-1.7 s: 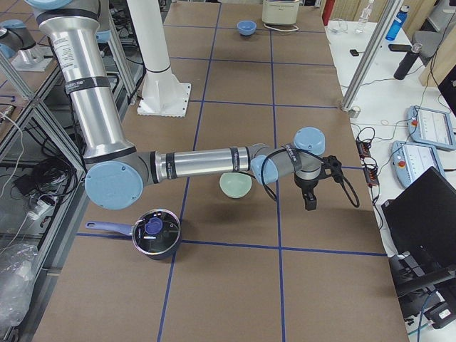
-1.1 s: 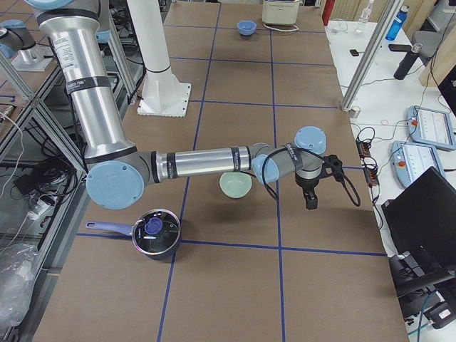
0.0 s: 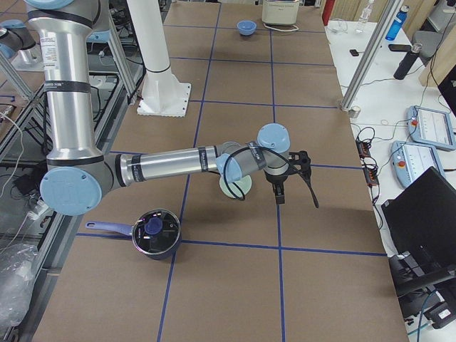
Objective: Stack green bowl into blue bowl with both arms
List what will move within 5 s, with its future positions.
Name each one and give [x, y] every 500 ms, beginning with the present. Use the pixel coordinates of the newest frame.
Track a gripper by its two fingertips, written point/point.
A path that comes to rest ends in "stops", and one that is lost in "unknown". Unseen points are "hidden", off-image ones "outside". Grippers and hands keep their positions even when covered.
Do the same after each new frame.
blue bowl: [247, 28] [247, 28] [247, 28] [247, 28] [247, 28] [247, 28] [247, 28] [248, 28] [251, 29] [255, 29] [257, 42]
robot's left gripper: outside/[256, 4] [257, 0]/[255, 6] [256, 2]/[254, 8] [255, 9]/[253, 14] [253, 15]/[251, 20] [252, 17]/[249, 23] [251, 19]/[248, 25] [250, 22]/[249, 25] [250, 24]/[250, 24] [255, 25]/[255, 25] [260, 33]/[260, 33]
robot's right gripper: [275, 177]/[278, 199] [261, 174]/[263, 196] [259, 176]/[260, 197] [259, 175]/[261, 197] [259, 175]/[261, 197] [260, 175]/[261, 197] [260, 174]/[262, 196] [261, 174]/[263, 195] [261, 174]/[263, 195] [260, 175]/[262, 197] [257, 181]/[258, 202]

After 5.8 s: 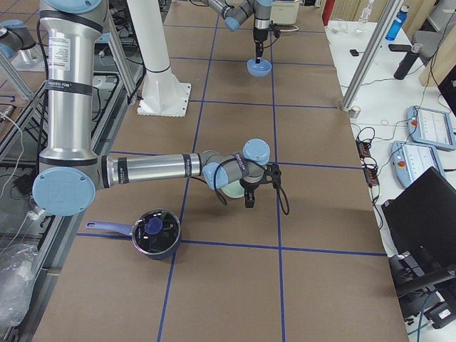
green bowl: [236, 184] [236, 184] [236, 184] [236, 184] [236, 184] [236, 184] [237, 182] [241, 176] [244, 171] [249, 143] [255, 113]
blue bowl: [259, 68] [255, 76] [251, 85] [247, 94] [245, 95] stops
robot's left gripper: [256, 62]/[256, 63] [254, 72]/[254, 72] [250, 79]/[250, 80] [244, 87]/[244, 87] [240, 90]/[240, 91] [241, 89]/[241, 92] [241, 82]/[241, 89] [244, 79]/[244, 86] [254, 62]/[254, 68] [263, 38]/[261, 44] [266, 18]/[263, 24]
robot's right gripper: [246, 183]/[247, 204] [241, 185]/[244, 205] [238, 187]/[242, 206] [237, 187]/[241, 206] [237, 187]/[241, 206] [237, 187]/[241, 206] [237, 190]/[240, 204] [239, 197]/[239, 198] [245, 184]/[245, 185] [262, 149]/[262, 149] [258, 119]/[258, 120]

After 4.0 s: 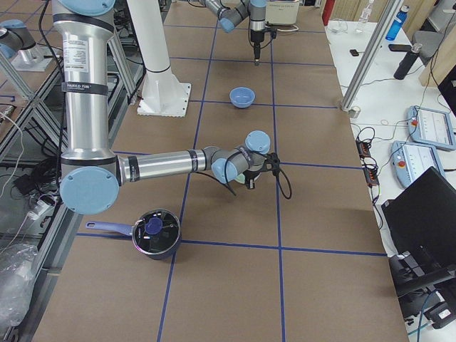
green bowl: [244, 171] [250, 141] [255, 112] [253, 95] [244, 92] [241, 90] [243, 89] [244, 89] [244, 90] stops
robot's left gripper: [254, 61]/[255, 66] [263, 37]/[261, 42] [266, 18]/[263, 23] [266, 9]/[263, 14] [266, 4]/[262, 9] stops
robot's right gripper: [246, 183]/[246, 184] [263, 147]/[263, 147] [258, 118]/[258, 118] [249, 99]/[249, 100] [240, 98]/[240, 99] [234, 99]/[234, 100] [235, 97]/[235, 98] [240, 97]/[240, 98] [245, 97]/[245, 98] [243, 100]/[243, 101] [241, 100]/[241, 101]

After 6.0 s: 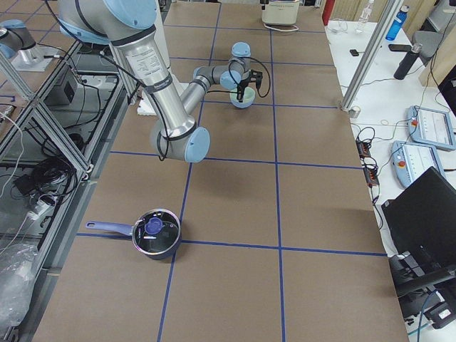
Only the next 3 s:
robot's left gripper: [266, 3]/[262, 9] [266, 4]/[262, 9] [266, 3]/[263, 8] [266, 2]/[262, 7] [266, 1]/[262, 6] outside/[263, 2] outside
robot's right gripper: [241, 100]/[240, 101] [244, 94]/[243, 103] [266, 93]/[266, 108] [281, 114]/[283, 130] [286, 139]/[288, 157] [288, 150]/[290, 169] [294, 155]/[296, 175]

